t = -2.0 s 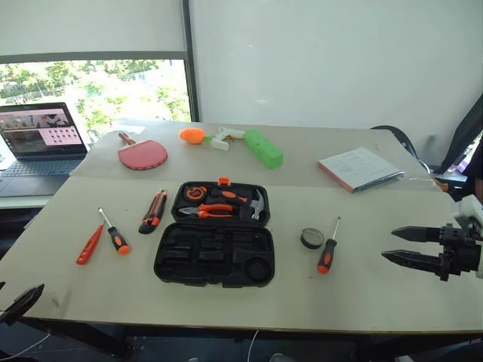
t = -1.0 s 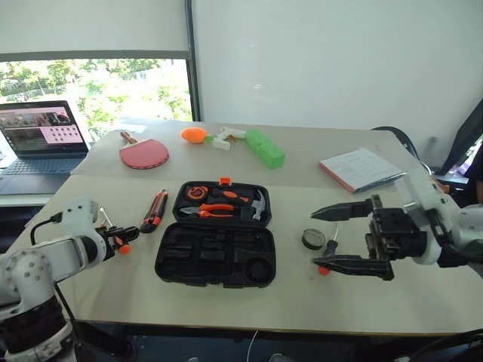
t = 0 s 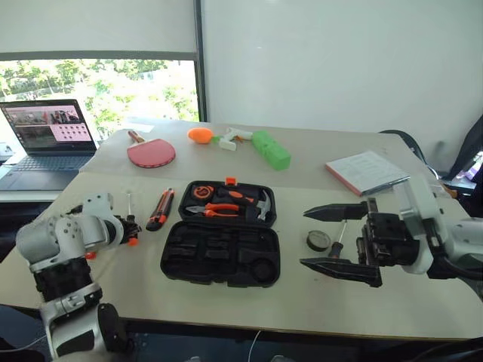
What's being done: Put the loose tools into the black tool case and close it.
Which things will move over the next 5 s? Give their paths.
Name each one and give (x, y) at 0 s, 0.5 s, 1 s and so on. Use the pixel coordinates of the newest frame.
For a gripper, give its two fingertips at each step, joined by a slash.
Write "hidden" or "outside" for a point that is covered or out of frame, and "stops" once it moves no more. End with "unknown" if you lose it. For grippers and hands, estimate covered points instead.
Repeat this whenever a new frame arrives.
black and orange flathead screwdriver: (131, 222) (195, 186) (211, 225) (215, 229) (214, 226) (216, 227) (216, 229) (217, 230) (211, 230) stops
black and orange Phillips screwdriver: (337, 250) (338, 251) (339, 251) (340, 251) (340, 251) (340, 251) (341, 252) (341, 252) (331, 247) (338, 250) (356, 232)
left gripper: (127, 225)/(140, 228) (179, 192)/(180, 200) (199, 222)/(196, 229) (205, 225)/(202, 232) (213, 213)/(211, 219) (217, 224)/(214, 228) (218, 220)/(216, 226) (244, 177)/(248, 195) (260, 177)/(253, 207) (253, 186)/(248, 219) (249, 183)/(245, 215)
right gripper: (303, 214)/(300, 261) (312, 210)/(305, 248) (317, 214)/(304, 251) (318, 212)/(303, 247) (313, 215)/(299, 250) (314, 219)/(299, 253) (328, 226)/(310, 257) (389, 256)/(359, 268) (417, 277)/(381, 282) (353, 253)/(324, 256) (366, 239)/(348, 241)

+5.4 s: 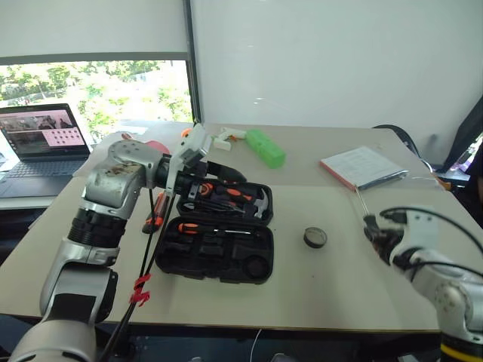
black and orange Phillips screwdriver: (370, 219) (271, 228) (241, 237) (238, 237) (235, 238) (232, 238) (231, 239) (230, 240) (234, 239) stops
red voltage tester pen: hidden (100, 239) (96, 240) (96, 241) (95, 241) (95, 241) (92, 242) (89, 244) (94, 241) (96, 239) (98, 240)
left gripper: (247, 180)/(243, 212) (196, 198)/(192, 231) (181, 197)/(181, 231) (187, 193)/(187, 226) (190, 193)/(189, 225) (190, 194)/(189, 225) (156, 210)/(164, 237) (110, 233)/(129, 253) (64, 241)/(93, 254) (71, 229)/(96, 241) (96, 227)/(111, 237)
right gripper: (376, 228)/(365, 230) (279, 225)/(276, 234) (253, 231)/(251, 242) (250, 223)/(245, 242) (244, 226)/(234, 237) (239, 231)/(231, 237) (247, 221)/(241, 236) (259, 208)/(254, 233) (262, 199)/(259, 233) (258, 201)/(255, 241) (257, 202)/(251, 245)

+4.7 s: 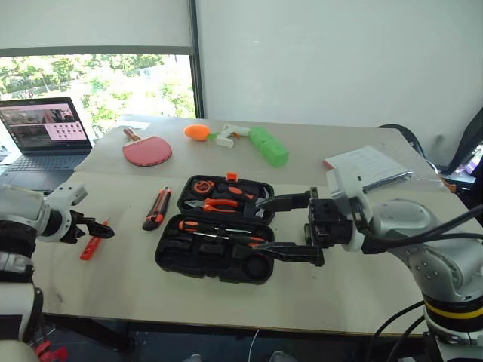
red voltage tester pen: (94, 240) (100, 240) (154, 195) (184, 216) (200, 238) (198, 237) (196, 237) (196, 236) (190, 232) (146, 220) (134, 239)
left gripper: (95, 220)/(115, 235) (97, 232)/(109, 238) (153, 190)/(158, 197) (180, 212)/(180, 219) (195, 234)/(192, 241) (193, 232)/(191, 239) (191, 233)/(189, 241) (192, 233)/(190, 241) (186, 229)/(186, 237) (143, 216)/(148, 224) (119, 224)/(131, 233)
right gripper: (256, 205)/(252, 247) (257, 199)/(251, 242) (280, 216)/(271, 253) (286, 218)/(273, 253) (291, 219)/(274, 252) (291, 217)/(274, 250) (289, 216)/(272, 250) (287, 216)/(269, 250) (285, 216)/(268, 250) (281, 217)/(265, 251) (275, 218)/(262, 253)

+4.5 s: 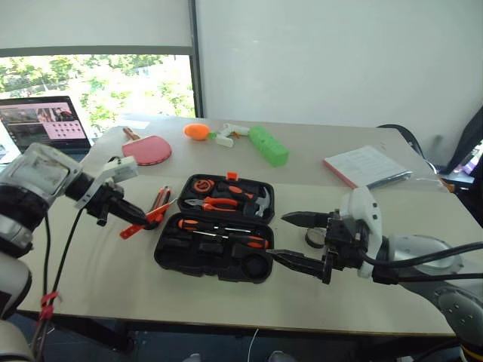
red voltage tester pen: (146, 220) (134, 239) (123, 255) (122, 256) (123, 251) (142, 228) (197, 227) (198, 237) stops
left gripper: (143, 216)/(148, 224) (119, 224)/(131, 233) (104, 233)/(121, 245) (121, 250)/(137, 269) (120, 248)/(129, 256) (137, 223)/(142, 230) (193, 223)/(190, 231) (194, 233)/(191, 242) (194, 234)/(190, 245) (192, 231)/(186, 248) (189, 228)/(181, 246)
right gripper: (281, 217)/(265, 251) (275, 218)/(262, 253) (270, 219)/(258, 254) (268, 219)/(256, 255) (269, 220)/(256, 256) (272, 224)/(262, 263) (275, 233)/(264, 272) (277, 231)/(263, 269) stops

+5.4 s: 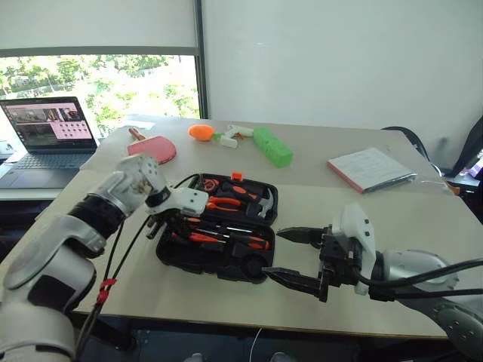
orange and black utility knife: hidden (161, 208) (162, 208) (159, 209) (156, 210) (165, 207) (163, 207) (164, 205) (173, 193) (189, 210) (204, 254)
left gripper: (189, 232)/(186, 238) (195, 232)/(191, 236) (194, 231)/(190, 235) (172, 226)/(174, 234) (145, 219)/(154, 231) (107, 219)/(130, 231) (155, 194)/(170, 206) (161, 199)/(178, 209) (167, 189)/(176, 200) (181, 203)/(180, 217) (189, 248)/(185, 259)
right gripper: (275, 234)/(261, 269) (276, 233)/(261, 269) (275, 233)/(261, 269) (275, 227)/(261, 263) (274, 220)/(261, 256) (271, 212)/(261, 246) (264, 219)/(253, 256) (265, 223)/(253, 260) (271, 227)/(261, 265) (276, 232)/(266, 271) (279, 234)/(267, 272)

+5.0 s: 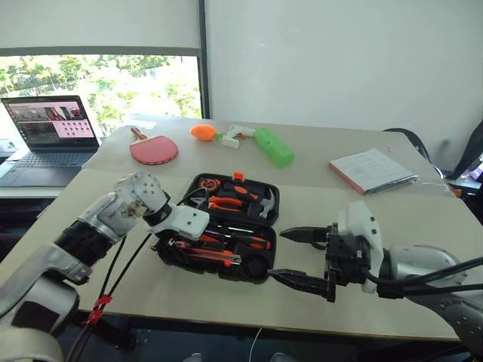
left gripper: (189, 248)/(185, 259) (181, 247)/(176, 259) (183, 247)/(174, 262) (188, 246)/(183, 254) (196, 254)/(192, 259) (199, 256)/(195, 261) (199, 248)/(194, 253) (201, 245)/(196, 250) (202, 245)/(198, 250) (225, 211)/(225, 228) (225, 189)/(231, 222)
right gripper: (279, 234)/(267, 272) (277, 235)/(265, 273) (276, 236)/(264, 274) (276, 236)/(264, 273) (276, 238)/(263, 274) (276, 238)/(263, 275) (276, 236)/(263, 273) (275, 237)/(263, 273) (275, 237)/(263, 274) (364, 253)/(340, 272) (370, 232)/(352, 256)

